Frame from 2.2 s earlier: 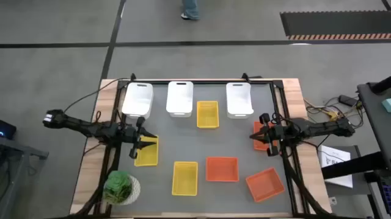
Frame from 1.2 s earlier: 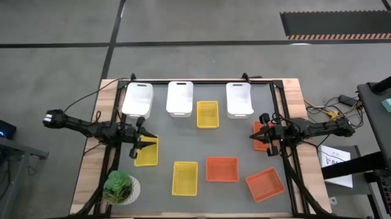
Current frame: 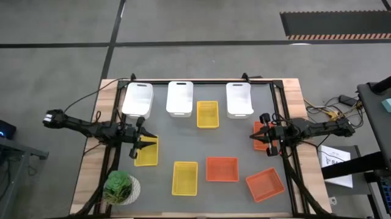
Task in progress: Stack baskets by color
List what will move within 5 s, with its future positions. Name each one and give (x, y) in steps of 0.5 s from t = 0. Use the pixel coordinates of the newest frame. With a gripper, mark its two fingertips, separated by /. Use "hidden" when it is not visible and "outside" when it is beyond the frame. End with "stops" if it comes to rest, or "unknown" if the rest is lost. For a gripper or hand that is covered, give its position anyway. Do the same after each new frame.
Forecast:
yellow basket: (208, 114) (208, 114) (208, 114) (208, 114) (208, 114) (208, 114) (208, 114) (208, 116) (207, 118) (200, 132) (189, 154)
robot's left gripper: (157, 139)/(156, 143) (153, 132)/(152, 137) (151, 133)/(150, 137) (150, 131)/(149, 136) (135, 122)/(134, 127) (135, 126)/(133, 131) stops
robot's right gripper: (248, 138)/(248, 138) (246, 125)/(246, 125) (242, 120)/(242, 120) (241, 118)/(241, 118) (224, 124)/(224, 124) (200, 132)/(200, 132) (206, 132)/(206, 130) (206, 129)/(206, 122) (206, 128)/(206, 128) (204, 139)/(204, 139) (190, 170)/(190, 170)

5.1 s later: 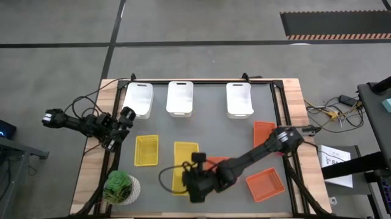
yellow basket: (186, 159) (186, 174) stops
robot's left gripper: (136, 127)/(134, 132) (136, 127)/(134, 132) (136, 127)/(134, 132) (137, 128)/(134, 133) (139, 129)/(137, 134) (149, 127)/(147, 131) (161, 117)/(161, 121) (184, 107)/(186, 111) (182, 120)/(182, 124) (180, 110)/(180, 115) (181, 109)/(182, 115)
robot's right gripper: (187, 176)/(187, 176) (187, 189)/(187, 189) (187, 190)/(187, 188) (184, 191)/(184, 186) (185, 189)/(185, 189) (194, 183)/(194, 183) (205, 159)/(205, 159) (224, 135)/(224, 135) (233, 133)/(233, 133) (239, 133)/(239, 133) (241, 133)/(241, 133)

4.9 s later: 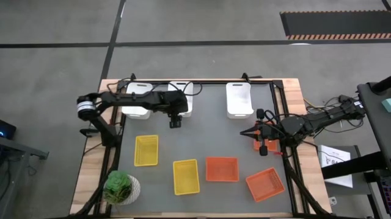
white basket: (180, 99) (180, 99) (196, 92) (224, 87) (232, 89) (236, 90) (236, 90) (237, 93) (239, 96) stops
robot's left gripper: (181, 108)/(182, 116) (182, 112)/(182, 112) (197, 108)/(197, 108) (222, 107)/(222, 107) (238, 106)/(238, 106) (235, 104)/(235, 104) (236, 104)/(236, 104) (236, 105)/(237, 106) (235, 103)/(237, 108) (223, 117)/(223, 123) (198, 126)/(198, 132)
robot's right gripper: (241, 133)/(241, 133) (242, 133)/(242, 133) (248, 131)/(248, 131) (257, 127)/(257, 127) (259, 128)/(259, 128) (259, 128)/(259, 128) (259, 128)/(259, 128) (259, 128)/(259, 128) (259, 127)/(259, 127) (258, 126)/(258, 126) (257, 124)/(257, 124)

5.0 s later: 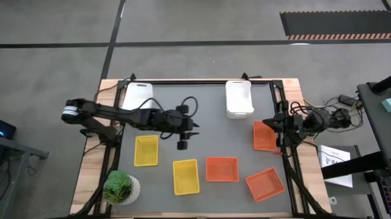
orange basket: (265, 136) (265, 136) (265, 136) (265, 136) (265, 136) (265, 136) (265, 136) (265, 136) (267, 136) (268, 136) (255, 137)
robot's left gripper: (198, 126)/(198, 132) (184, 118)/(185, 123) (187, 115)/(188, 121) (194, 116)/(195, 122) (194, 115)/(195, 121) (192, 114)/(194, 119) (183, 111)/(184, 117) stops
robot's right gripper: (257, 124)/(257, 124) (244, 127)/(244, 127) (232, 132)/(232, 132) (223, 128)/(223, 128) (221, 129)/(221, 129) (228, 134)/(231, 130) (232, 136)/(236, 131) (240, 141)/(246, 136) (251, 140)/(257, 137) (253, 139)/(258, 137) (250, 140)/(250, 140)

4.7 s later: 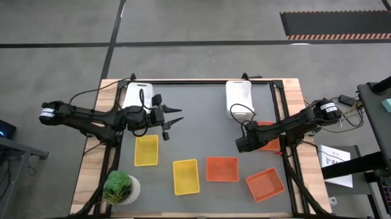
orange basket: (268, 136) (247, 138) (229, 148) (221, 163) (221, 167) stops
robot's left gripper: (182, 110)/(183, 116) (182, 110)/(183, 116) (182, 110)/(183, 116) (182, 111)/(183, 116) (182, 111)/(183, 117) (182, 111)/(183, 117) (182, 111)/(183, 117) (182, 111)/(183, 117) (182, 111)/(183, 117) (187, 117)/(188, 122) (187, 117)/(189, 121)
robot's right gripper: (253, 139)/(256, 138) (242, 142)/(242, 142) (230, 163)/(230, 163) (222, 176)/(222, 176) (222, 180)/(222, 180) (225, 178)/(225, 178) (225, 178)/(226, 176) (225, 177)/(225, 172) (216, 166)/(216, 166) (218, 146)/(218, 146) (227, 139)/(227, 139)

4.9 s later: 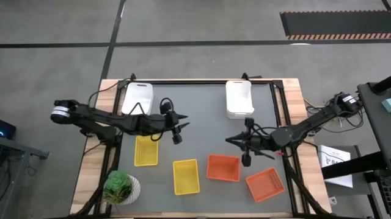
white basket: (138, 100) (138, 100) (138, 100) (138, 100) (138, 100) (146, 99) (157, 99) (173, 102) (189, 105) stops
robot's left gripper: (187, 117)/(189, 122) (181, 114)/(184, 118) (155, 116)/(157, 121) (143, 115)/(143, 120) (139, 111)/(140, 116) (145, 112)/(145, 113) (171, 109)/(171, 109) (187, 112)/(187, 112) (196, 117)/(196, 117) (197, 115)/(198, 118) (193, 119)/(192, 124)
robot's right gripper: (226, 139)/(226, 139) (227, 139)/(227, 139) (227, 140)/(227, 140) (227, 140)/(227, 140) (227, 140)/(227, 140) (227, 140)/(227, 140) (227, 140)/(227, 140) (227, 140)/(227, 140) (227, 140)/(227, 140) (227, 140)/(227, 140) (223, 135)/(224, 131)

